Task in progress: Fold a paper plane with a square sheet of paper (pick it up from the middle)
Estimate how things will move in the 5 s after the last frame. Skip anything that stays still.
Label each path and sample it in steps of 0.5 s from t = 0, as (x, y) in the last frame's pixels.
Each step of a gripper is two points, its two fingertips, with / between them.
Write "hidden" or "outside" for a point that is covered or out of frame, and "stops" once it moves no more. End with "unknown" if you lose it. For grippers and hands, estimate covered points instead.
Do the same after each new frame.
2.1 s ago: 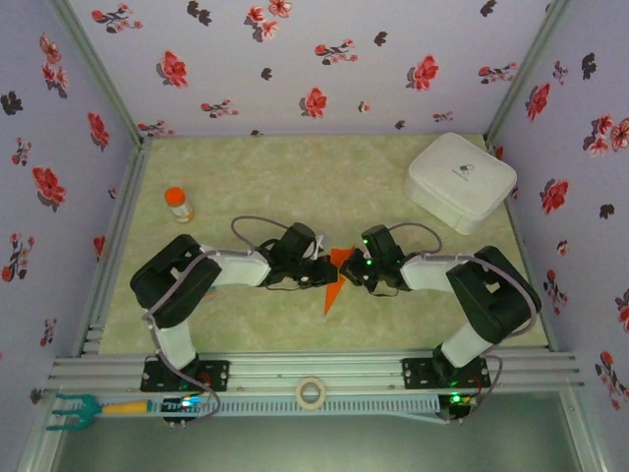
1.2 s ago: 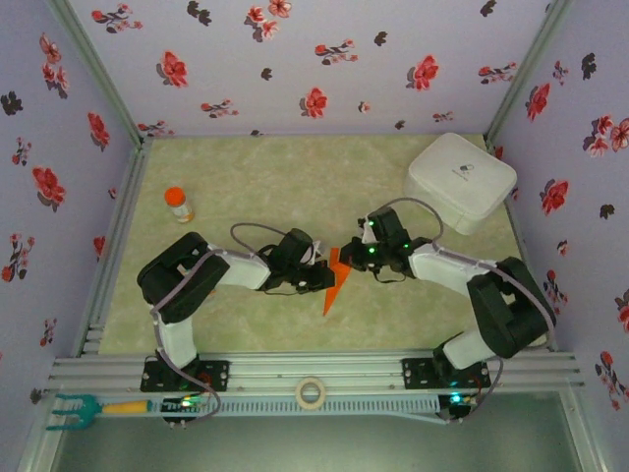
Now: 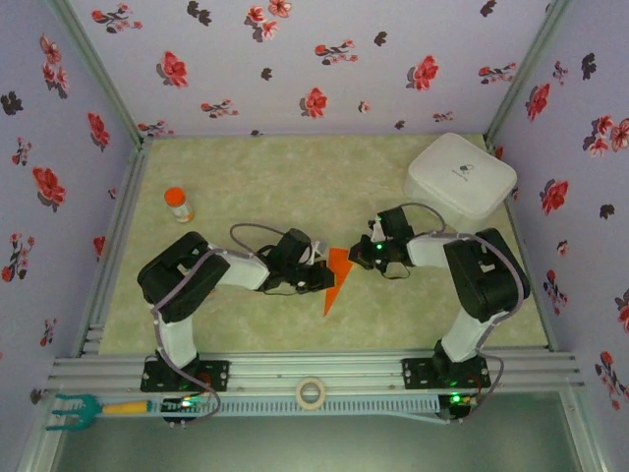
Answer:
orange folded paper: (336, 273) (346, 262) (344, 269) (337, 281) stops
robot's left gripper: (336, 285)/(336, 285) (336, 285)/(336, 285) (329, 275)/(329, 275) (345, 283)/(345, 283) (344, 285)/(344, 285) (344, 285)/(344, 285) (340, 285)/(342, 285) (319, 279)/(326, 278) (320, 291)/(328, 289) (324, 295)/(331, 294) (330, 298)/(336, 296)
robot's right gripper: (350, 258)/(350, 259) (359, 244)/(360, 245) (356, 254)/(357, 254) (351, 264)/(351, 264) (356, 259)/(356, 259) (367, 248)/(367, 248) (359, 260)/(361, 262) (349, 277)/(353, 280) (344, 281)/(348, 284) (343, 286)/(347, 288) (342, 287)/(346, 290)

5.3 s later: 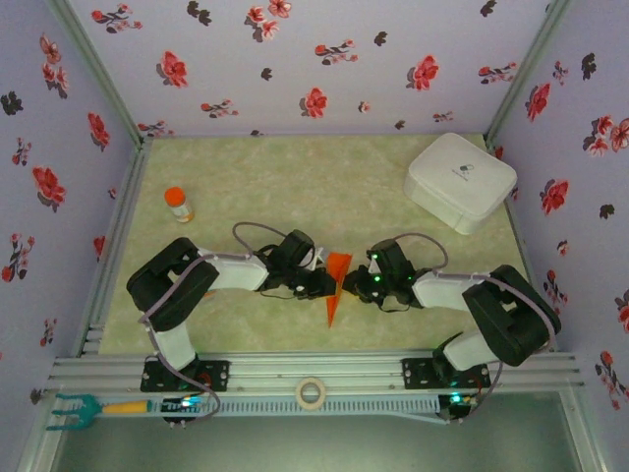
orange folded paper: (336, 281) (325, 278) (314, 278) (302, 277) (300, 277) (299, 277) (304, 271) (310, 262) (314, 256) stops
robot's left gripper: (334, 295)/(338, 294) (325, 288)/(325, 288) (299, 277)/(299, 277) (295, 281)/(298, 281) (294, 281)/(300, 282) (294, 283)/(299, 284) (295, 285)/(300, 286) (303, 276)/(310, 277) (307, 268)/(318, 268) (308, 257)/(322, 256) (272, 242)/(288, 241)
robot's right gripper: (342, 287)/(346, 290) (347, 285)/(351, 288) (350, 284)/(355, 287) (349, 284)/(355, 287) (349, 284)/(355, 288) (349, 284)/(355, 288) (349, 284)/(355, 288) (350, 276)/(356, 279) (364, 270)/(372, 274) (381, 260)/(393, 266) (414, 230)/(442, 237)

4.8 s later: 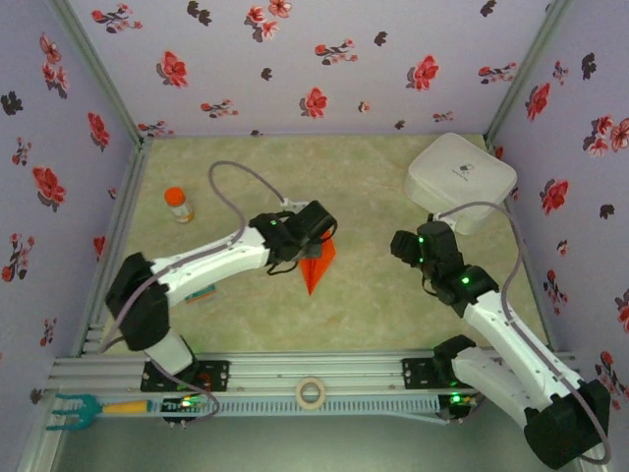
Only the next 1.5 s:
robot's left gripper: (297, 243)/(312, 242) (218, 243)/(247, 239) (153, 252)/(189, 242) (173, 224)/(207, 221)
robot's right gripper: (401, 237)/(425, 246) (424, 232)/(454, 237) (428, 223)/(457, 227) (425, 216)/(458, 223)

